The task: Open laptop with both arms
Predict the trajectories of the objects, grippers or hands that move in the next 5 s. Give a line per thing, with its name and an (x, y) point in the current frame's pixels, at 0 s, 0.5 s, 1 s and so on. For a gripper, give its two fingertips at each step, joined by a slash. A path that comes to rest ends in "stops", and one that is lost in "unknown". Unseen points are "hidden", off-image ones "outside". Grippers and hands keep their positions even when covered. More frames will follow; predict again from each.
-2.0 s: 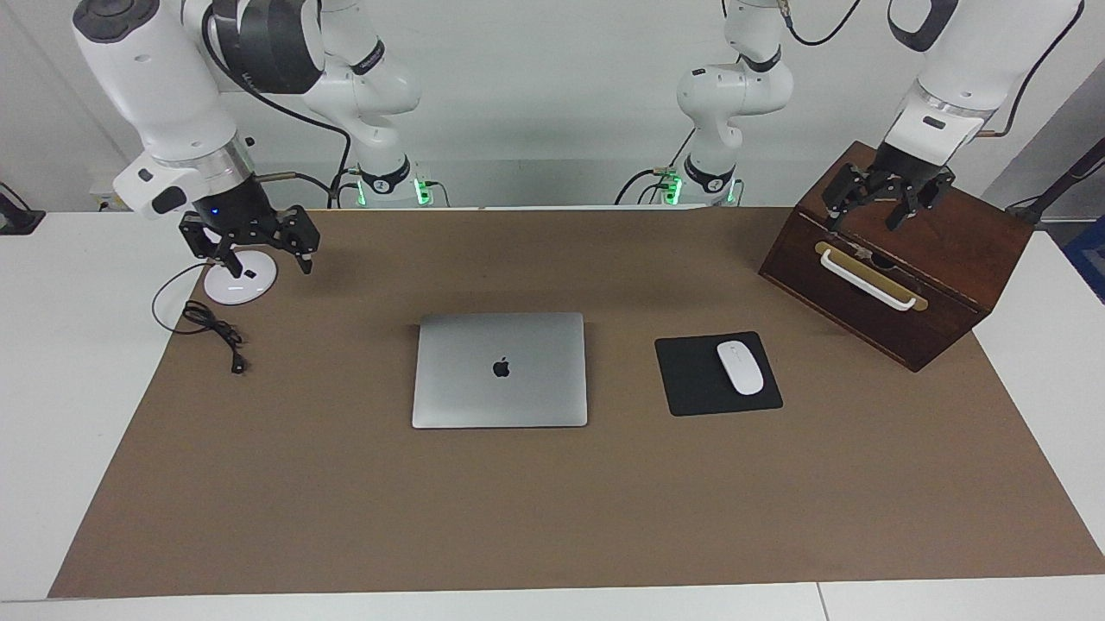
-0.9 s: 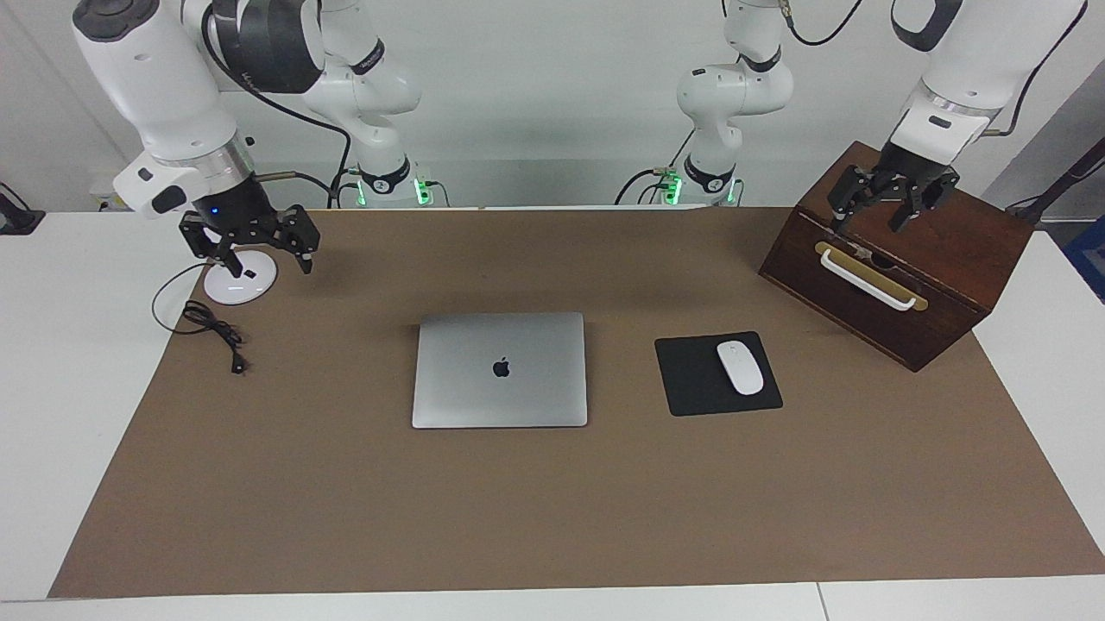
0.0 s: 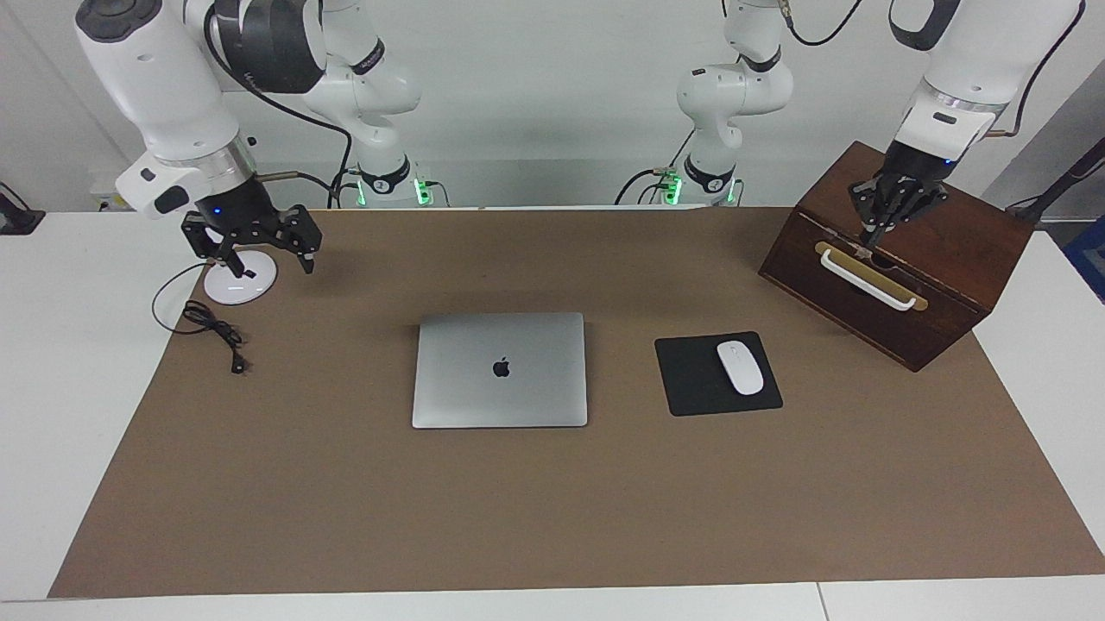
robot's left gripper: (869, 240)/(870, 240) (864, 257)/(864, 257) (824, 277)/(825, 277) (776, 289)/(777, 289) (741, 305)/(742, 305) (707, 311)/(708, 311) (705, 311)/(705, 312) (672, 320)/(672, 320) (639, 318)/(639, 318) (606, 308)/(607, 308) (589, 305)/(589, 305)
robot's right gripper: (243, 273)/(307, 269) (268, 271)/(333, 264) (295, 267)/(358, 257) (330, 262)/(389, 248) (370, 272)/(422, 255) (401, 285)/(445, 266) (414, 296)/(451, 276) (422, 301)/(457, 280) (423, 305)/(457, 285) (433, 315)/(465, 295) (437, 317)/(467, 299)

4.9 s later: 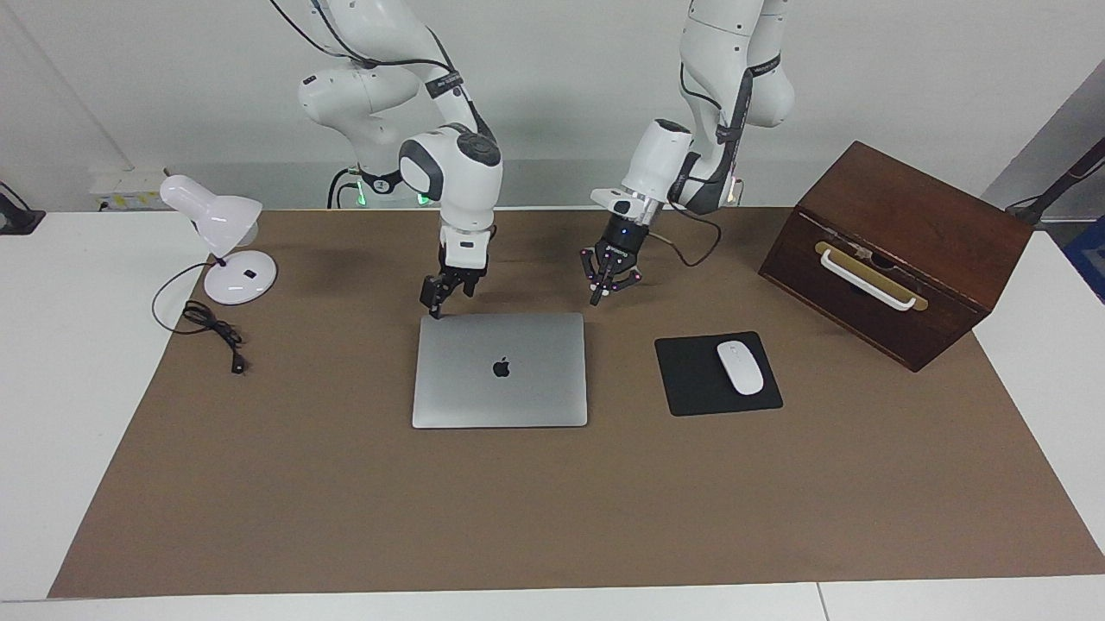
robot's left gripper: (589, 305)/(590, 305) (579, 300)/(580, 300) (571, 308)/(572, 308) (582, 325)/(583, 325) (580, 332)/(580, 332) (580, 335)/(581, 335) (591, 343)/(591, 344) stops

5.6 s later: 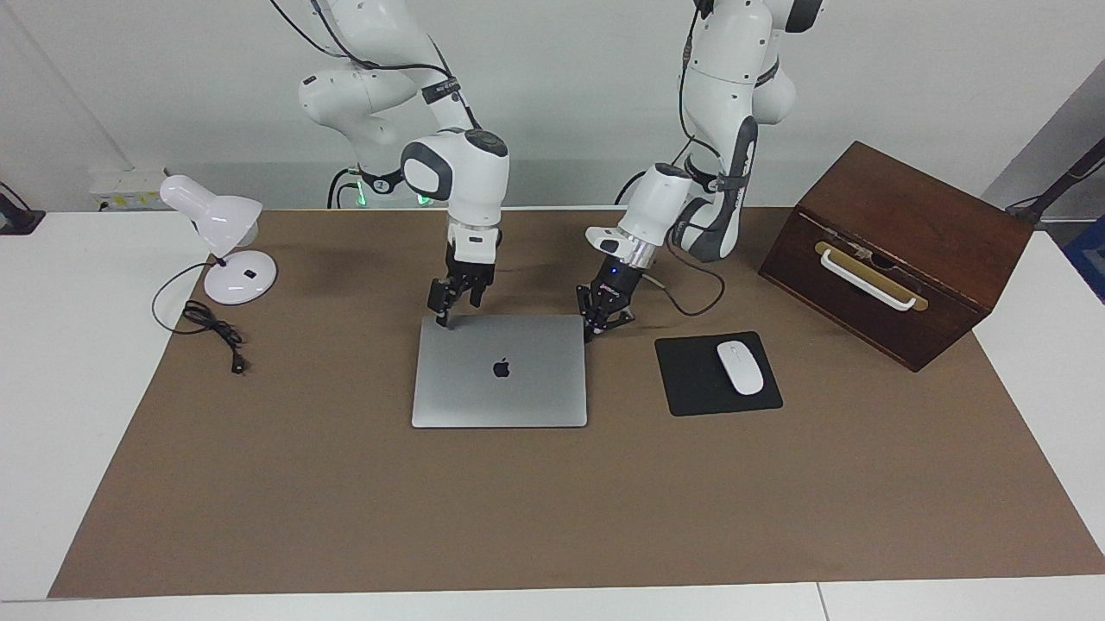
robot's left gripper: (586, 341)/(586, 341) (583, 340)/(583, 340) (581, 338)/(581, 338) (580, 337)/(580, 337) (579, 333)/(579, 333) (578, 331)/(578, 331) (577, 327)/(577, 328) (570, 319)/(571, 320) (569, 324)/(570, 324) (569, 329)/(569, 329) (571, 334)/(571, 335)

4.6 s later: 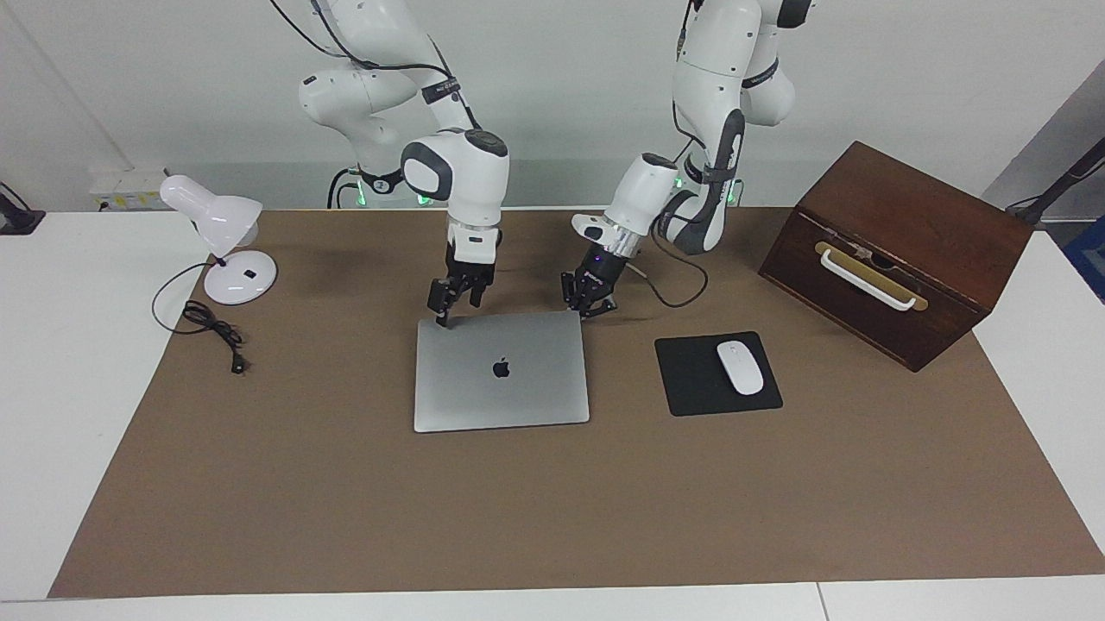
robot's right gripper: (443, 325)/(474, 308) (443, 325)/(473, 308) (441, 333)/(472, 315) (440, 337)/(472, 319) (437, 346)/(468, 326) (437, 347)/(468, 328) (439, 350)/(471, 331) (439, 353)/(472, 334) (438, 357)/(470, 337) (429, 362)/(462, 342) (417, 372)/(453, 352)

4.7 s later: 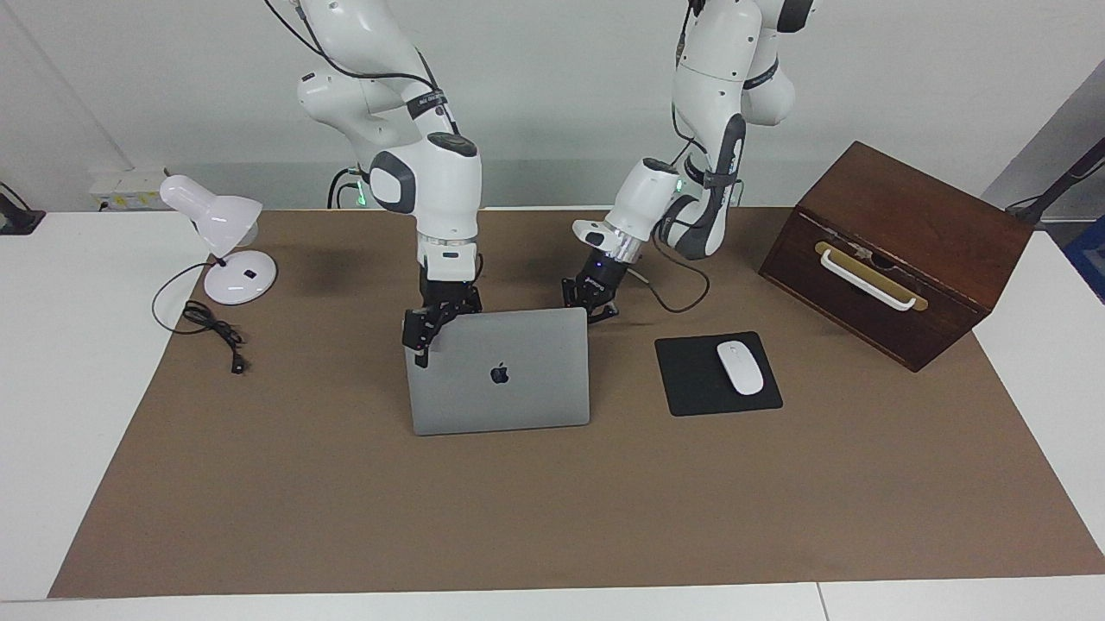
robot's left gripper: (570, 336)/(571, 336) (570, 336)/(570, 336) (570, 336)/(570, 336) (570, 336)/(570, 336) (570, 336)/(570, 336) (570, 336)/(570, 336) (570, 336)/(570, 336) (572, 338)/(573, 338) (575, 335)/(576, 335) (596, 323)/(596, 323) (615, 314)/(616, 314)
robot's right gripper: (423, 366)/(457, 345) (414, 376)/(451, 356) (405, 386)/(445, 364) (381, 410)/(426, 385) (364, 428)/(411, 401) (362, 433)/(410, 405) (367, 396)/(414, 367) (359, 343)/(410, 316) (321, 293)/(380, 273) (303, 240)/(363, 230) (284, 242)/(343, 235)

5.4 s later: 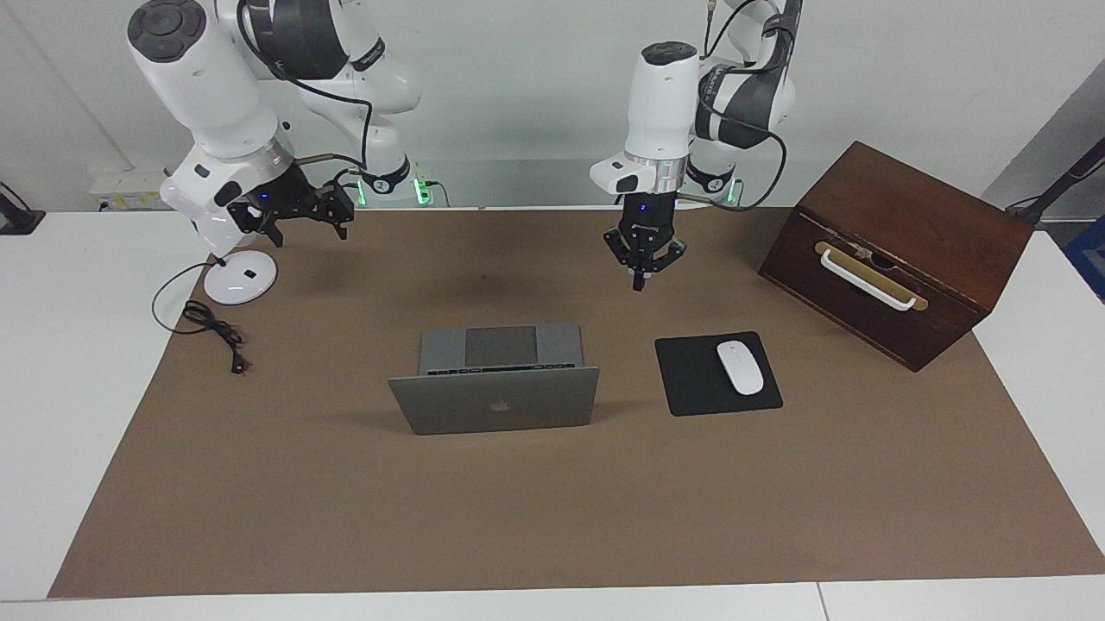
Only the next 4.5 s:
robot's left gripper: (643, 287)/(644, 288) (751, 245)/(752, 245) (829, 226)/(830, 226) (855, 218)/(882, 218) (842, 212)/(904, 211) (840, 215)/(901, 212) (844, 228)/(901, 224) (837, 231)/(894, 228) stops
robot's right gripper: (282, 242)/(341, 236) (268, 243)/(327, 239) (270, 238)/(330, 238) (263, 247)/(323, 248) (257, 251)/(317, 252) stops

